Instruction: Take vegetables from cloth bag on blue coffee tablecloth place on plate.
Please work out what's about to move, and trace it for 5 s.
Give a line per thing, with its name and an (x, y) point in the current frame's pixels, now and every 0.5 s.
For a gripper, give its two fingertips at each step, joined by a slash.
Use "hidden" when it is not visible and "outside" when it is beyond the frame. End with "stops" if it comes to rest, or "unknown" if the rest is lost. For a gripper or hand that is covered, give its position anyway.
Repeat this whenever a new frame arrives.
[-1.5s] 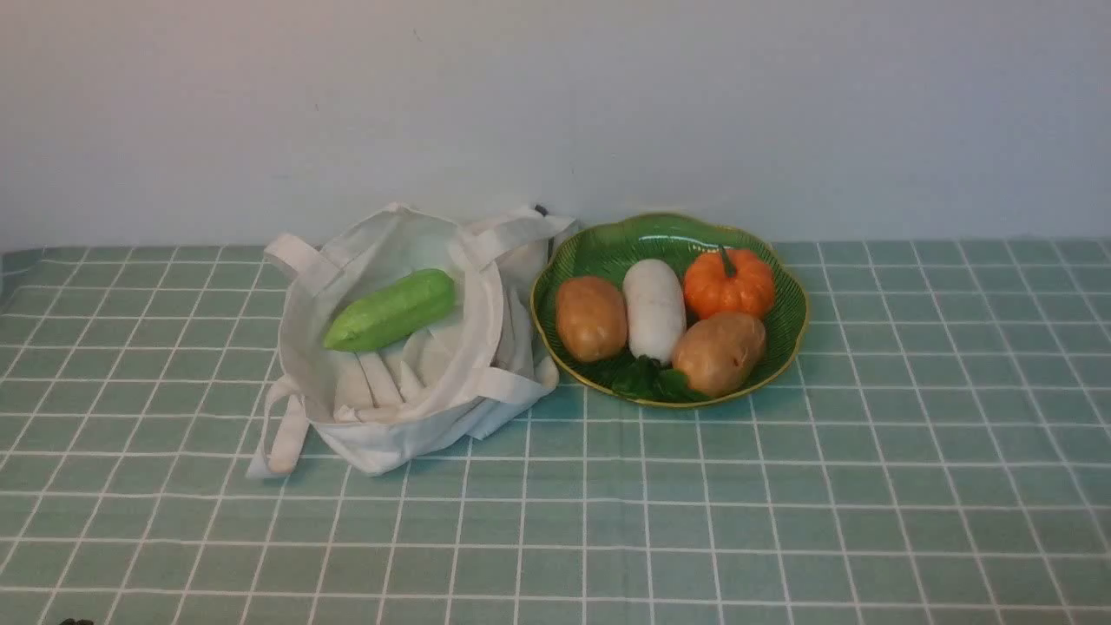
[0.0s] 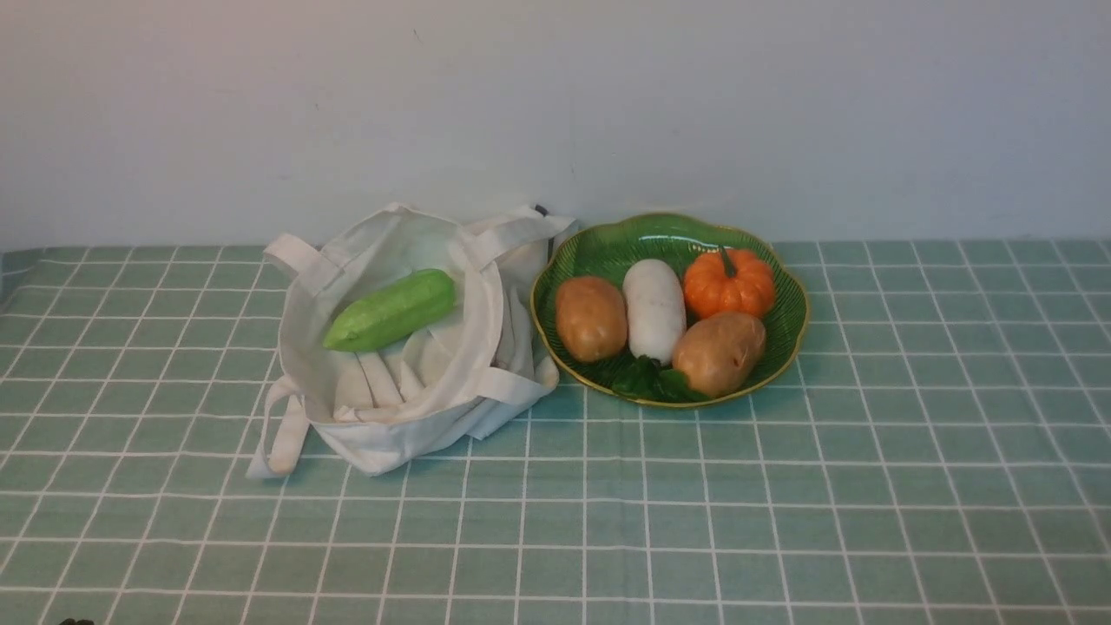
green cucumber: (391, 311) (391, 311) (391, 311) (391, 311) (391, 311) (391, 311) (391, 311) (389, 318) (382, 281) (430, 184) (673, 258)
robot's left gripper: outside outside (154, 583)/(154, 583) (163, 466)/(163, 466) (320, 428)/(320, 428) (430, 266)/(430, 266) (405, 276)/(416, 280) (388, 289)/(436, 316) (388, 279)/(418, 295) (415, 121)/(456, 132) (672, 228)/(710, 223)

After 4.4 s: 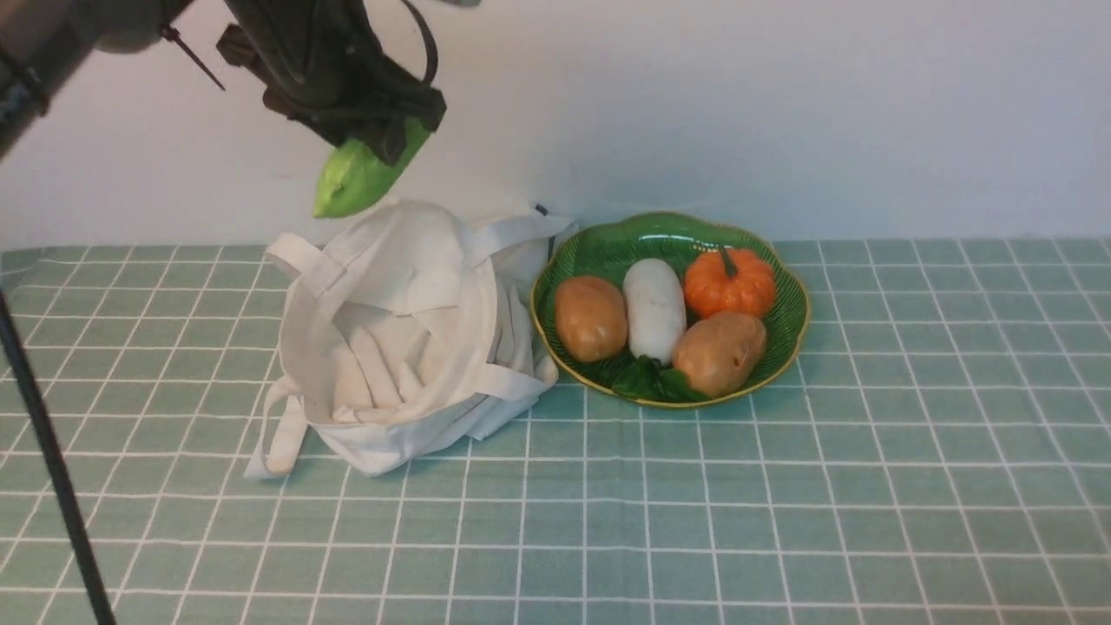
green cucumber: (370, 167) (670, 254) (684, 276) stops
robot's left gripper: (372, 129)/(411, 142) (659, 225)/(697, 221) (667, 243)/(717, 235) (618, 198)/(670, 196) (481, 131)/(481, 131) (250, 400)/(250, 400) (111, 518)/(111, 518) (131, 562)/(131, 562) (156, 596)/(156, 596) (63, 614)/(63, 614) outside

